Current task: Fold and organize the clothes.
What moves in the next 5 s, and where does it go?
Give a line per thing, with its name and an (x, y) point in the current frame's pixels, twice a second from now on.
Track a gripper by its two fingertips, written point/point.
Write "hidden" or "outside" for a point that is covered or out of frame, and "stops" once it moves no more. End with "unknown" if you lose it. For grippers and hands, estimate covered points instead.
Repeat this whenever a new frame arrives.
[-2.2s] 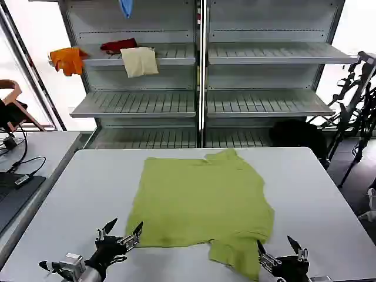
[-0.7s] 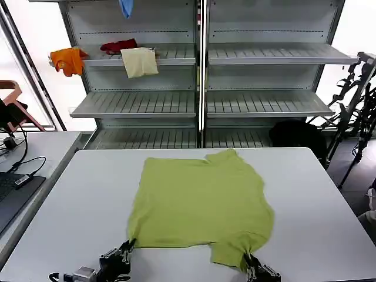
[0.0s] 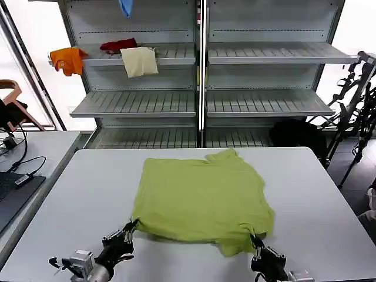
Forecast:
green T-shirt: (203, 201) (203, 189) (203, 187) (203, 186) (203, 186) (203, 186) (203, 186) (203, 186) (202, 188) (200, 191) (198, 194)
robot's left gripper: (135, 217)/(135, 217) (134, 200)/(134, 200) (138, 196)/(138, 196) (141, 193)/(141, 193) (129, 191)/(149, 192) (127, 189)/(148, 191) (129, 197)/(150, 199) (127, 199)/(148, 201) (138, 204)/(138, 204) (139, 205)/(139, 205) (130, 210)/(130, 210)
robot's right gripper: (252, 224)/(252, 224) (246, 199)/(246, 199) (241, 187)/(241, 187) (243, 183)/(243, 183) (234, 182)/(255, 181) (243, 178)/(264, 177) (252, 196)/(273, 194) (264, 206)/(273, 205) (267, 208)/(267, 208) (265, 208)/(265, 208) (263, 218)/(263, 218)

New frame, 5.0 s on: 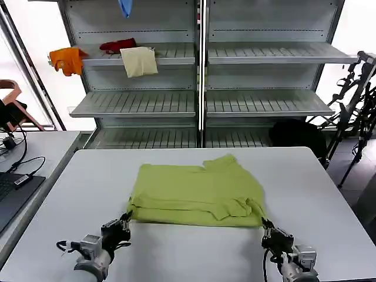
green T-shirt: (198, 194) (187, 210) (181, 220) (180, 221) (180, 221) (180, 221) (180, 221) (179, 220) (176, 218) stops
robot's left gripper: (130, 210)/(130, 210) (109, 233)/(109, 233) (88, 247)/(113, 244) (83, 238)/(108, 235) (105, 199)/(127, 200) (112, 180)/(131, 183) (113, 182)/(131, 185) (114, 185)/(130, 187) (124, 187)/(124, 187) (124, 184)/(124, 184) (121, 182)/(121, 182)
robot's right gripper: (263, 218)/(263, 218) (259, 234)/(259, 234) (245, 244)/(270, 241) (244, 231)/(269, 228) (230, 193)/(252, 188) (219, 174)/(238, 169) (218, 171)/(236, 167) (217, 176)/(229, 173) (221, 179)/(221, 179) (222, 177)/(222, 177) (225, 178)/(225, 178)

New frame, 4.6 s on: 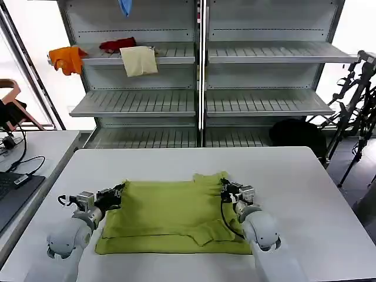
green T-shirt: (176, 216) (175, 219) (177, 225) (177, 229) (177, 230) (177, 230) (177, 230) (178, 230) (179, 230) (159, 227) (122, 222)
robot's left gripper: (123, 183)/(123, 183) (121, 184)/(121, 184) (117, 197)/(117, 197) (117, 207)/(117, 207) (107, 207)/(127, 211) (101, 204)/(123, 206) (96, 216)/(118, 213) (104, 221)/(115, 219) (114, 222)/(114, 222) (103, 208)/(103, 208) (61, 197)/(61, 197)
robot's right gripper: (222, 176)/(222, 176) (227, 181)/(227, 181) (231, 196)/(231, 196) (233, 209)/(233, 209) (233, 216)/(254, 208) (237, 194)/(260, 189) (237, 176)/(260, 172) (239, 174)/(263, 170) (239, 174)/(262, 170) (239, 175)/(263, 171) (240, 179)/(262, 175)

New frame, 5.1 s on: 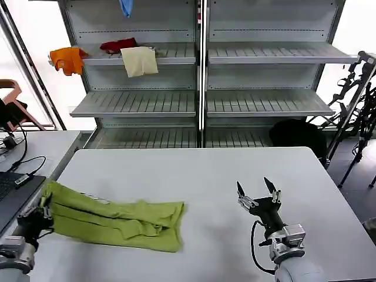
green T-shirt: (112, 221) (103, 219) (123, 222) (128, 224) (135, 225) (137, 225) (137, 225) (137, 225) (139, 225) (144, 224) (130, 220)
robot's left gripper: (51, 194)/(51, 194) (47, 186)/(47, 186) (112, 191)/(113, 191) (143, 203)/(143, 203) (146, 207)/(167, 211) (155, 204)/(176, 207) (105, 197)/(126, 198) (92, 208)/(114, 207) (103, 214)/(117, 213) (116, 216)/(116, 216) (108, 209)/(108, 209)

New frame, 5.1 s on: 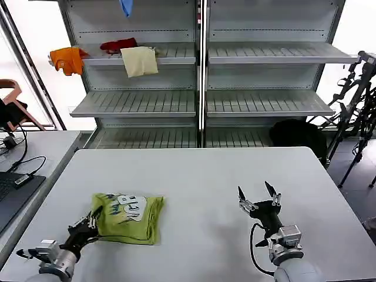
green T-shirt: (127, 219) (81, 204) (60, 190) (113, 196) (154, 204) (155, 204) stops
robot's left gripper: (102, 207)/(102, 207) (60, 190)/(60, 190) (42, 170)/(42, 170) (124, 185)/(125, 185) (174, 186)/(192, 199) (176, 172)/(195, 183) (136, 163)/(157, 170) (114, 164)/(136, 169) (110, 166)/(131, 170) (108, 167)/(129, 171) (107, 168)/(129, 172)
robot's right gripper: (241, 184)/(263, 179) (241, 183)/(264, 178) (243, 185)/(266, 181) (248, 189)/(271, 185) (245, 188)/(268, 184) (221, 188)/(242, 186) (185, 199)/(203, 202) (188, 207)/(188, 207) (200, 199)/(200, 199) (196, 196)/(213, 202) (190, 204)/(192, 205)

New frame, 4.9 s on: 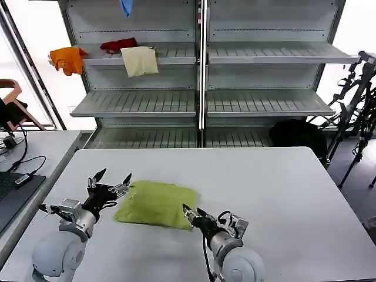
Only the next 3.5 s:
green T-shirt: (157, 204) (157, 204) (168, 204) (179, 204) (185, 204) stops
robot's left gripper: (107, 168)/(128, 172) (106, 170)/(128, 173) (106, 170)/(128, 173) (108, 170)/(129, 174) (103, 169)/(125, 172) (89, 166)/(110, 167) (93, 168)/(113, 168) (92, 169)/(111, 168)
robot's right gripper: (183, 200)/(201, 205) (189, 206)/(189, 206) (198, 200)/(198, 200) (207, 195)/(224, 200) (219, 194)/(237, 197) (260, 183)/(282, 182) (274, 180)/(296, 178) (275, 181)/(297, 178)

